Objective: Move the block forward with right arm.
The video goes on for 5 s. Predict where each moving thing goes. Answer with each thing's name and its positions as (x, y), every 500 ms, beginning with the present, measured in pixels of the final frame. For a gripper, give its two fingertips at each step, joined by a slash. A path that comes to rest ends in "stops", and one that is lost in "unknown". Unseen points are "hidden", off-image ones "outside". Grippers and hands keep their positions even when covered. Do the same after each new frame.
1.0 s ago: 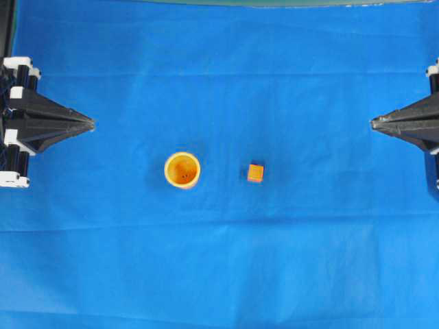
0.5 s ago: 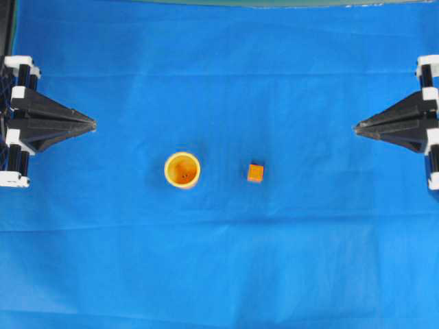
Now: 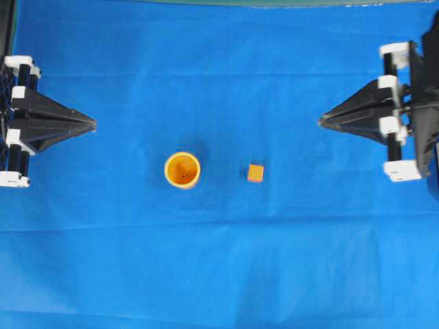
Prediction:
orange block: (256, 173) (256, 173) (256, 173) (256, 173) (256, 173) (256, 173) (256, 173) (268, 165) (281, 158) (289, 154) hidden
right gripper: (319, 119)/(319, 124) (291, 123)/(288, 146) (275, 127)/(272, 158) (262, 132)/(259, 168) (260, 142)/(257, 174) (258, 152)/(254, 180) (257, 162)/(252, 186) (268, 154)/(264, 178) (279, 147)/(276, 170) (289, 156)/(289, 178) (296, 192)/(300, 216)

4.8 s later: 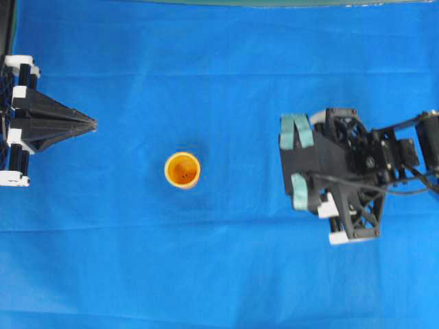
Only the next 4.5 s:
orange block: hidden hidden (313, 278) (320, 317) (316, 328) (317, 328) (317, 328) (317, 328) (318, 328) hidden
right gripper: (295, 178)/(298, 202) (300, 223)/(305, 249) (305, 265)/(314, 290) (311, 304)/(324, 326) (306, 319)/(320, 328) (305, 326)/(320, 328) stops

